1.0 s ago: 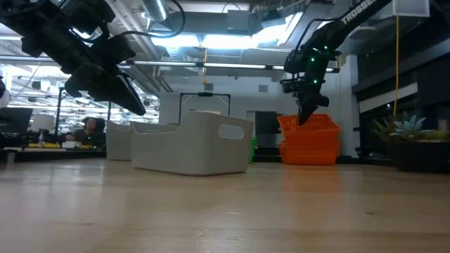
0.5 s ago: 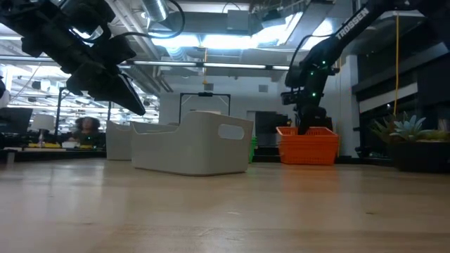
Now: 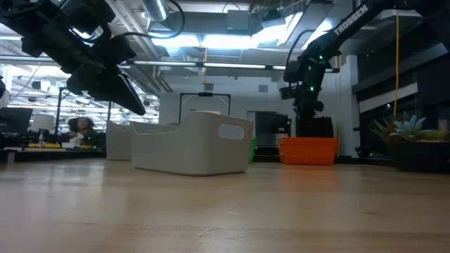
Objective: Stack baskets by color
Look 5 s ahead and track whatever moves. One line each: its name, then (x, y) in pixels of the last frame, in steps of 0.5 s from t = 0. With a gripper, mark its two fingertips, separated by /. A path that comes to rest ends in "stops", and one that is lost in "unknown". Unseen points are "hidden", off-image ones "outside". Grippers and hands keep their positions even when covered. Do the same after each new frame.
light gray basket with handles: (192, 144) (192, 144) (192, 144) (192, 144) (192, 144) (192, 144) (188, 133) (155, 78) (148, 86) (147, 111) (145, 131)
robot's left gripper: (145, 111)/(144, 112) (152, 102)/(151, 103) (157, 94)/(156, 94) (168, 105)/(165, 106) (157, 118)/(144, 117) (166, 133)/(153, 135) (164, 168)/(155, 172) (159, 98)/(159, 98) (150, 103)/(150, 103) (144, 118)/(144, 118) (143, 127)/(142, 127)
robot's right gripper: (297, 135)/(296, 134) (278, 80)/(280, 85) (298, 21)/(296, 30) outside outside (345, 11)/(343, 18) (325, 52)/(324, 58) (322, 68)/(319, 74) (316, 55)/(313, 62) (321, 50)/(317, 58) (321, 50)/(317, 58)

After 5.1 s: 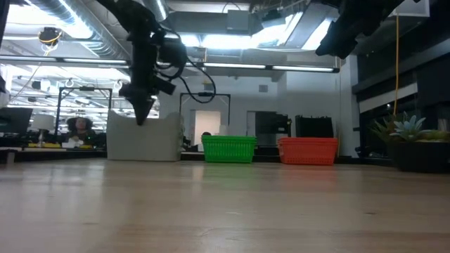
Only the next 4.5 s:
robot's left gripper: (143, 124)/(141, 125) (137, 76)/(138, 76) (122, 51)/(122, 47) (115, 63)/(111, 59) (117, 67)/(115, 64) stops
robot's right gripper: (321, 50)/(317, 58) (330, 49)/(324, 57) (342, 36)/(335, 45) (363, 51)/(353, 59) (362, 76)/(354, 82) stops

